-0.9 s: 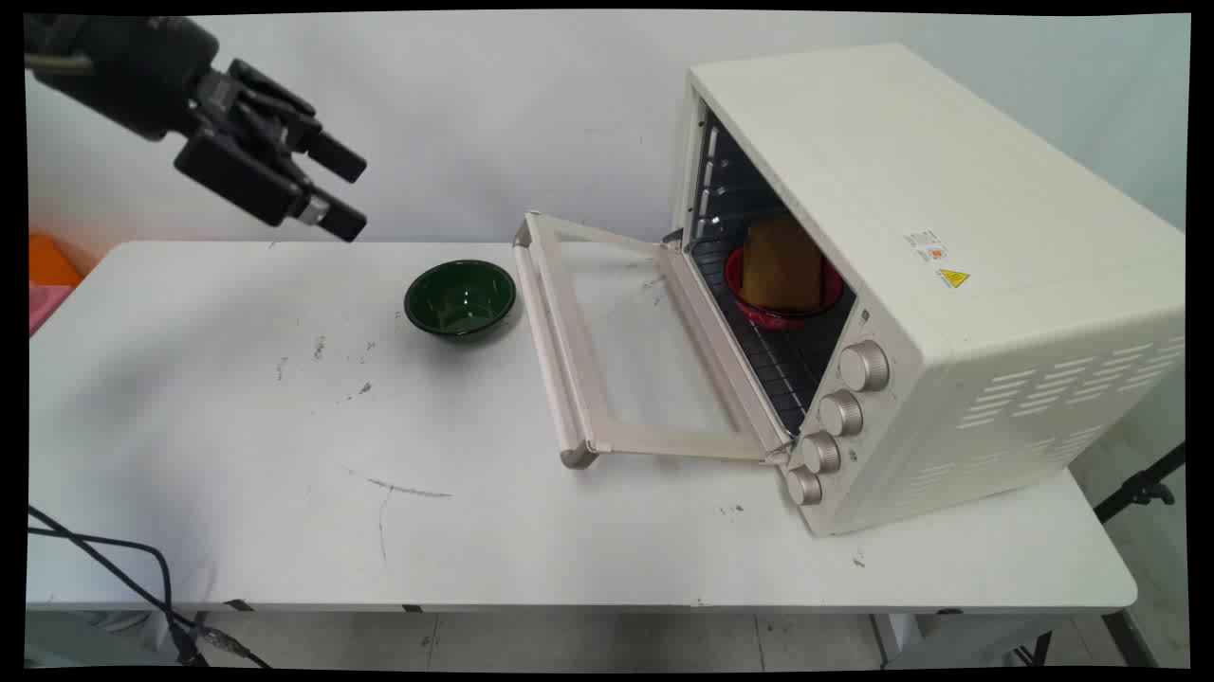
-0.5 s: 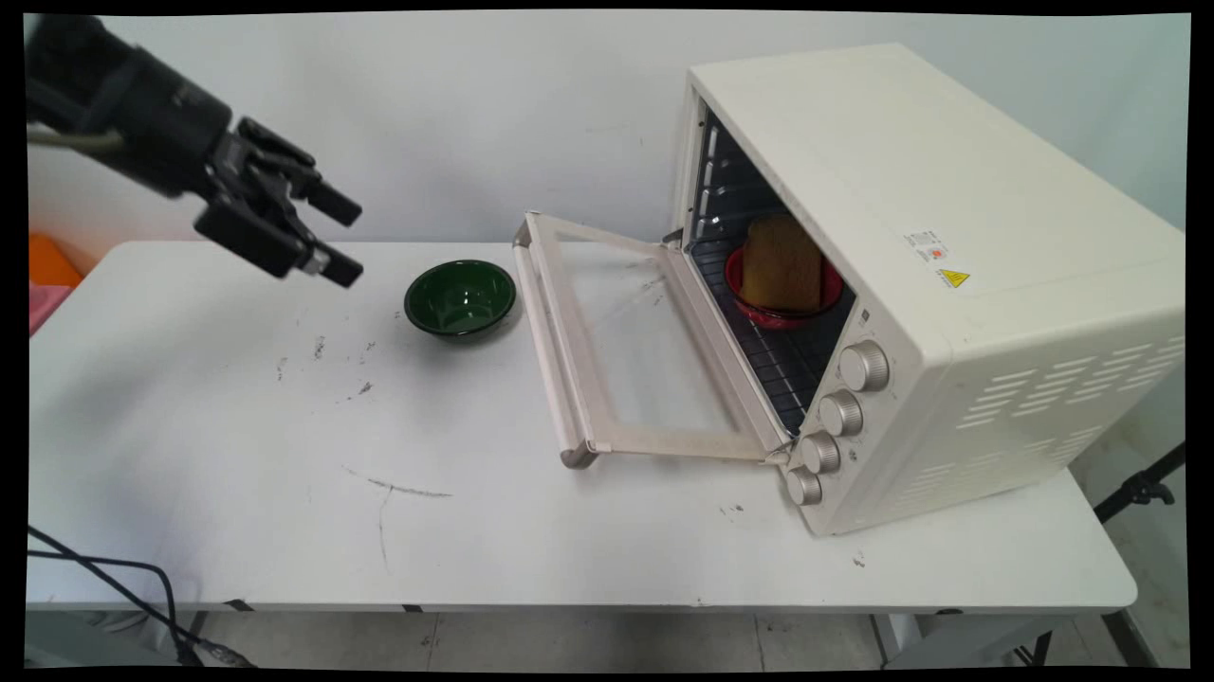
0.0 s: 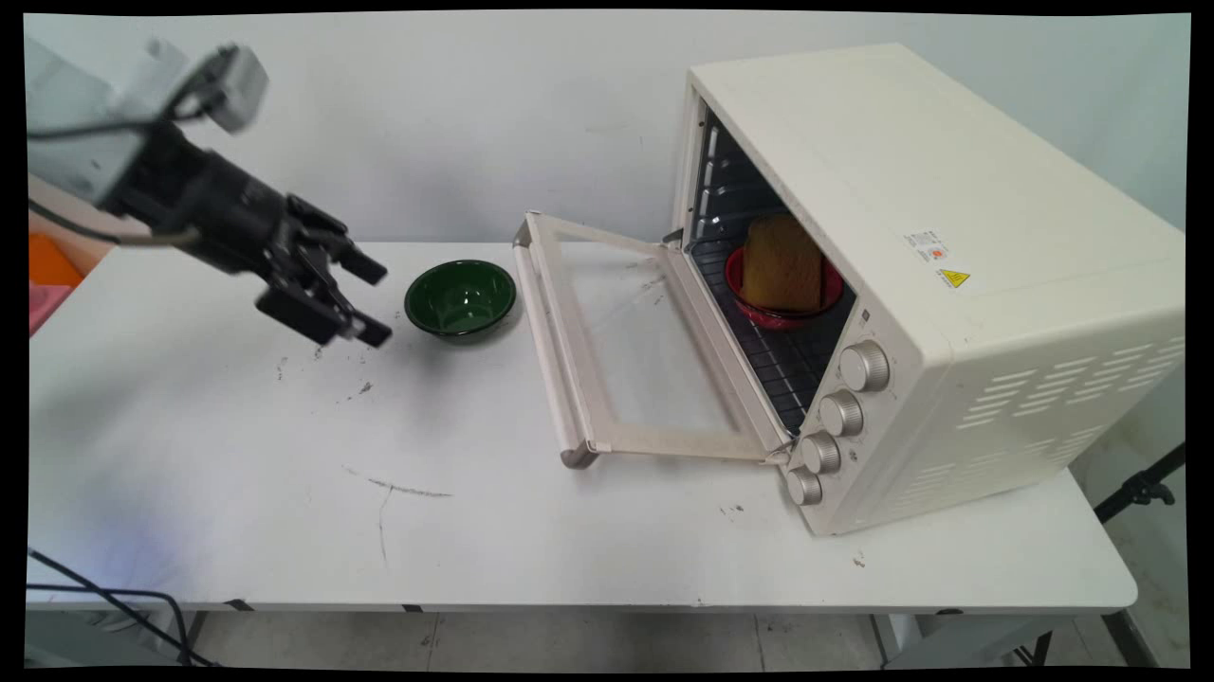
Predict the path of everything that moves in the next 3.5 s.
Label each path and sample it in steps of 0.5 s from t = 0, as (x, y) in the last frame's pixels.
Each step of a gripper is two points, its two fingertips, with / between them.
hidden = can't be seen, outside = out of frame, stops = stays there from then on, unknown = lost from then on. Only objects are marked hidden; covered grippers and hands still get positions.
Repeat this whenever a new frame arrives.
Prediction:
oven door with glass window: (637, 341) (637, 341) (637, 341) (637, 341) (637, 341) (639, 337) (648, 325) (658, 311)
black robot gripper: (385, 339)/(381, 275) (422, 375)/(419, 316) (468, 395)/(458, 337) (502, 400)/(491, 352) (523, 381)/(518, 364) (539, 364)/(537, 356) (557, 337)/(556, 330) (573, 309)/(571, 301)

